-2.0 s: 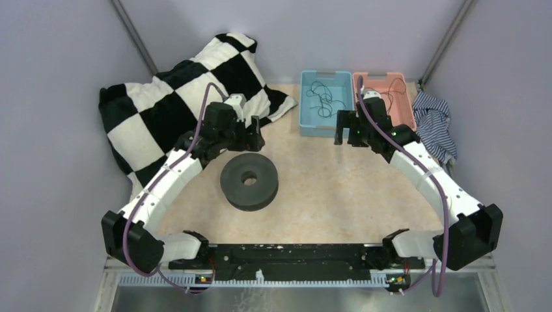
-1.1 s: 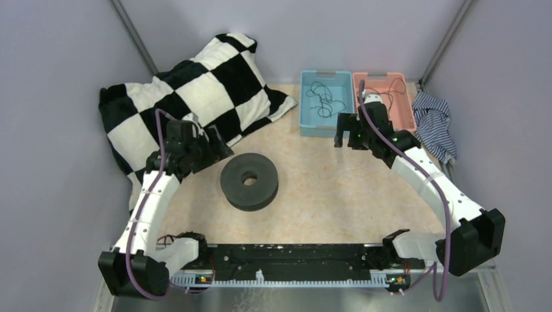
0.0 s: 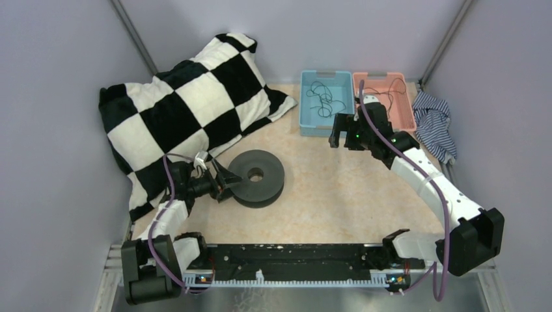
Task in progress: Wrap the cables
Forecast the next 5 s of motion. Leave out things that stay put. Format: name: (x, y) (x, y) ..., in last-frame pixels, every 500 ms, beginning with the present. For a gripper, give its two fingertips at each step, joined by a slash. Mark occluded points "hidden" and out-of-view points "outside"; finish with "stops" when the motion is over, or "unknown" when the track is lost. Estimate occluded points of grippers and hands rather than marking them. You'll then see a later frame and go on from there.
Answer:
dark grey spool: (256, 178) (260, 178) (260, 177) (260, 177) (260, 174) (259, 161) (279, 140) (286, 148) (294, 150) (302, 159) (303, 163)
robot's left gripper: (240, 190)/(246, 179) (245, 189)/(248, 178) (247, 194)/(249, 183) (247, 190)/(249, 181) (248, 183)/(249, 178) (248, 161)/(248, 161) (279, 143)/(279, 143) (293, 152)/(293, 152) (299, 161)/(299, 161) (308, 170)/(308, 170) (305, 173)/(307, 174)
robot's right gripper: (330, 139)/(356, 141) (333, 136)/(359, 139) (334, 136)/(359, 138) (334, 136)/(359, 139) (334, 137)/(359, 139) (334, 137)/(360, 139) (349, 132)/(375, 137) (355, 131)/(382, 138) stops

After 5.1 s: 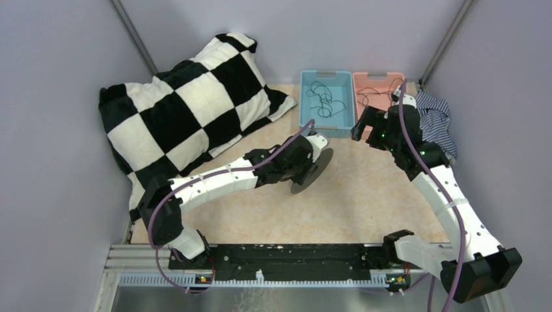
dark grey spool: (303, 164) (300, 165) (298, 169) (304, 169) (307, 168) (306, 168) (303, 167) (306, 162) (313, 155) stops
thin black cable: (381, 96) (381, 96) (381, 96) (381, 96) (381, 96) (381, 96) (381, 96) (385, 83) (392, 60) (417, 138) (397, 141)
robot's left gripper: (304, 171)/(308, 175) (301, 168)/(312, 178) (308, 171)/(308, 171) (313, 171)/(313, 171) (316, 171)/(316, 171) (312, 164)/(318, 172) (313, 168)/(315, 169) (313, 165)/(313, 165) (320, 158)/(321, 159) (321, 154)/(323, 166) (324, 142)/(327, 156)
robot's right gripper: (353, 130)/(379, 137) (353, 130)/(379, 137) (353, 130)/(379, 137) (370, 123)/(380, 127) (365, 108)/(372, 111) (370, 95)/(380, 101) (361, 97)/(370, 103) (367, 101)/(367, 102) (408, 27)/(408, 28) (440, 42)/(441, 42) (417, 89)/(417, 89)

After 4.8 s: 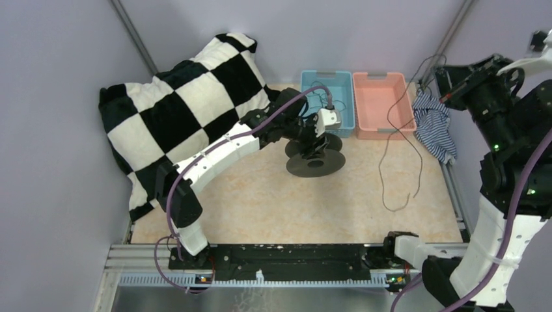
thin black cable: (409, 135) (375, 153) (368, 159) (384, 172) (379, 184) (379, 187) (379, 188) (379, 188) (379, 188) (376, 185) (371, 185)
robot's left gripper: (323, 143)/(326, 157) (321, 120)/(330, 138) (312, 116)/(326, 129) (290, 143)/(306, 150) (286, 130)/(302, 138) (275, 120)/(292, 127) (265, 115)/(282, 121) (265, 116)/(282, 122) (266, 116)/(282, 123) (283, 109)/(296, 120) (321, 116)/(328, 129)
robot's right gripper: (435, 63)/(435, 63) (383, 121)/(383, 121) (383, 140)/(383, 140) (419, 147)/(419, 147) (380, 174)/(396, 182) (381, 155)/(391, 157) (369, 164)/(381, 165) (369, 168)/(382, 165) (375, 163)/(376, 163) (363, 116)/(363, 116) (330, 138)/(331, 138)

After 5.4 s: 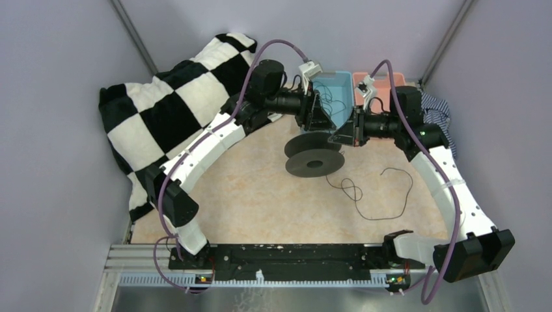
dark grey spool: (315, 154) (313, 154) (310, 155) (307, 155) (305, 155) (302, 155) (299, 156) (296, 156) stops
robot's left gripper: (331, 119)/(336, 127) (333, 126)/(333, 126) (319, 121)/(328, 132) (285, 134)/(294, 144) (289, 138)/(295, 148) (294, 141)/(298, 148) (296, 138)/(300, 144) (299, 137)/(302, 142) (297, 136)/(300, 140) (295, 133)/(298, 137) (294, 133)/(297, 136)
robot's right gripper: (328, 139)/(328, 139) (328, 139)/(328, 139) (334, 140)/(335, 140) (325, 137)/(325, 137) (312, 140)/(312, 140) (308, 146)/(309, 146) (305, 147)/(305, 147) (303, 145)/(303, 145) (301, 145)/(301, 145) stops

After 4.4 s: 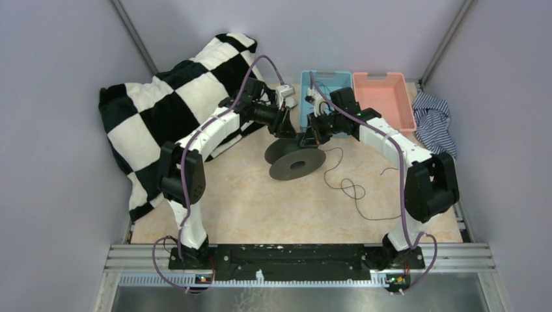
dark grey spool: (295, 157) (294, 157) (294, 156) (293, 157) (293, 157) (293, 157) (293, 157) (294, 159) (292, 156) (286, 140) (280, 125)
robot's left gripper: (295, 133)/(298, 138) (294, 132)/(297, 136) (293, 130)/(296, 133) (294, 126)/(300, 134) (294, 130)/(299, 136) (294, 132)/(297, 136) (293, 135)/(296, 138) (294, 137)/(294, 137) (292, 136)/(292, 136) (280, 114)/(280, 114) (269, 104)/(269, 104)
robot's right gripper: (301, 145)/(301, 144) (298, 142)/(299, 142) (297, 142)/(297, 142) (296, 143)/(296, 142) (296, 142)/(296, 142) (295, 142)/(295, 142) (295, 142)/(295, 142) (295, 142)/(295, 142) (299, 136)/(318, 133) (338, 151)/(360, 152) (337, 176)/(359, 173)

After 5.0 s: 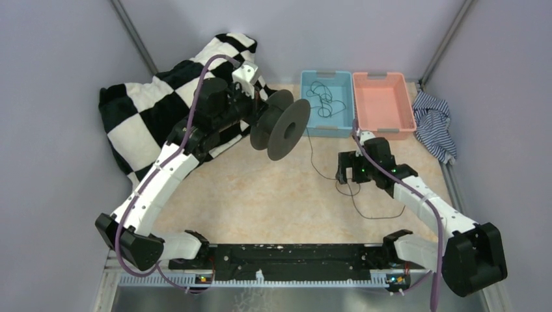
dark grey spool: (280, 125) (277, 120) (275, 114) (265, 102) (254, 89) (257, 102) (264, 123) (277, 149) (279, 159) (277, 152) (273, 134)
thin black cable: (355, 177) (354, 174) (351, 172) (339, 174) (326, 176) (317, 182) (306, 183) (310, 164) (311, 170) stops
robot's left gripper: (270, 105)/(270, 105) (266, 100)/(266, 100) (262, 95)/(262, 95) (254, 88)/(254, 88) (237, 77)/(237, 77) (239, 86)/(239, 86) (251, 103)/(251, 103) (275, 127)/(275, 127) (280, 135)/(280, 135) (279, 132)/(279, 132) (263, 105)/(263, 105)
robot's right gripper: (337, 176)/(359, 173) (341, 178)/(355, 176) (340, 180)/(350, 179) (337, 170)/(337, 170) (311, 182)/(311, 182) (302, 198)/(303, 198) (292, 176)/(292, 176) (300, 128)/(300, 128) (321, 141)/(321, 141) (332, 149)/(332, 149) (322, 162)/(322, 162)

